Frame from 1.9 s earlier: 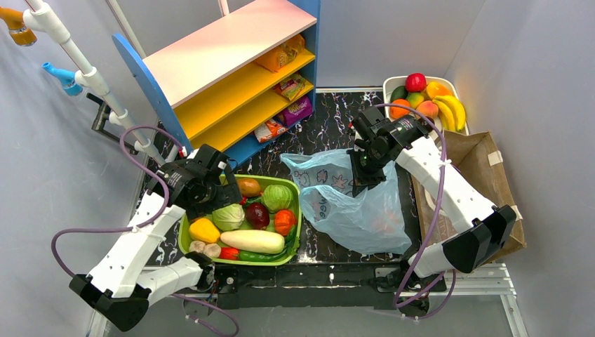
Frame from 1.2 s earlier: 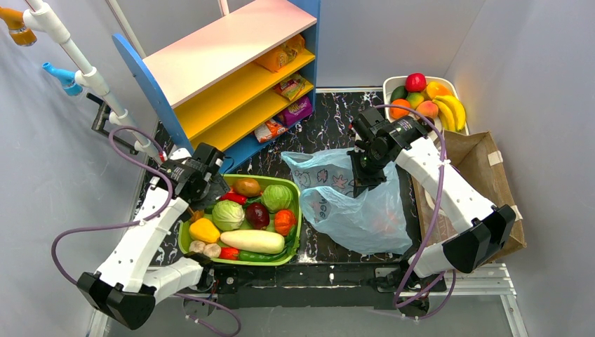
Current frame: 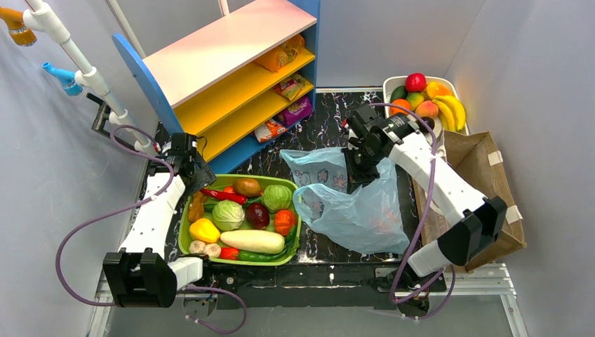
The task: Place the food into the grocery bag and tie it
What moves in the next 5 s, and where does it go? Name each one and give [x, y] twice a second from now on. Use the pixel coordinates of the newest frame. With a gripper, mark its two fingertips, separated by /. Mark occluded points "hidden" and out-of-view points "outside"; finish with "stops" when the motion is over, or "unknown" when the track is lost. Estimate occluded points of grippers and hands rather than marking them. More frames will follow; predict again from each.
orange-brown ginger root: [196, 206] [196, 206] [196, 206] [196, 206] [196, 206] [195, 207] [194, 208] [192, 206] [194, 206] [217, 202] [262, 191]
robot's left gripper: [186, 198]/[208, 184] [189, 195]/[208, 183] [187, 198]/[203, 187] [180, 191]/[195, 181] [189, 190]/[196, 186] [190, 190]/[192, 189] [186, 191]/[189, 190] [184, 188]/[186, 187] [190, 187]/[192, 185] [224, 181]/[226, 180] [281, 167]/[283, 167]

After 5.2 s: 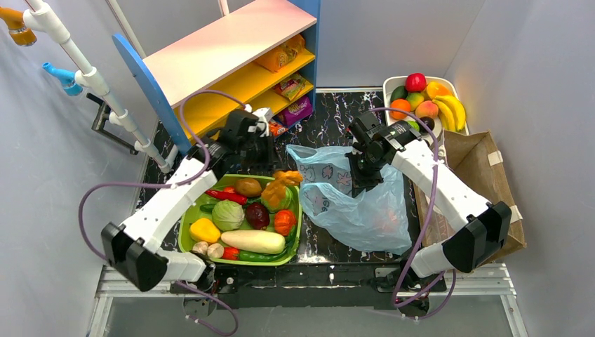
light blue plastic grocery bag: [352, 198] [355, 200] [357, 199] [361, 199] [366, 199] [366, 200] [365, 202] [364, 201] [361, 198] [361, 195] [357, 190]
orange-brown ginger root: [280, 187] [322, 177] [342, 176] [346, 176] hidden [344, 192] [344, 195] [344, 194] [344, 194] hidden hidden
robot's left gripper: [281, 167]/[283, 166] [325, 159]/[327, 159] [344, 160]/[345, 160] [346, 165]/[359, 157] [339, 175]/[362, 164] [315, 165]/[340, 158] [303, 184]/[328, 175] [301, 175]/[326, 166] [308, 183]/[332, 171] [308, 189]/[329, 175] [308, 181]/[329, 163]
robot's right gripper: [354, 195]/[354, 195] [356, 193]/[356, 193] [357, 189]/[357, 189] [357, 186]/[357, 186] [358, 186]/[358, 186] [364, 192]/[364, 192] [362, 189]/[362, 189] [360, 185]/[360, 185] [357, 181]/[357, 181] [353, 173]/[353, 173] [351, 171]/[351, 171]

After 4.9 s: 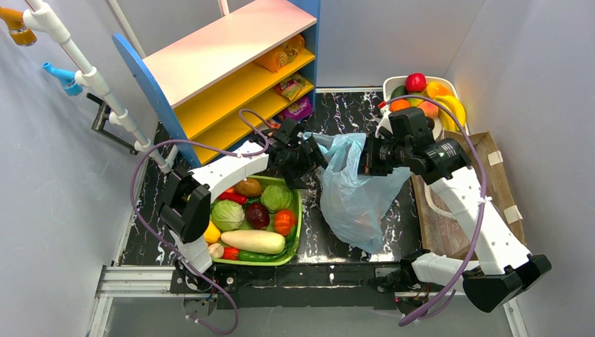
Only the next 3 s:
light blue plastic grocery bag: [358, 190] [353, 188] [351, 185] [340, 165] [337, 152] stops
robot's left gripper: [308, 187]/[330, 171] [308, 178]/[325, 160] [318, 167]/[319, 166] [321, 153]/[321, 153] [313, 155]/[314, 155] [311, 155]/[312, 155] [309, 157]/[310, 157]
robot's right gripper: [352, 170]/[352, 170] [351, 170]/[351, 170] [349, 169]/[349, 169] [351, 168]/[351, 168] [344, 169]/[355, 169] [354, 137]/[374, 136] [377, 103]/[403, 107]

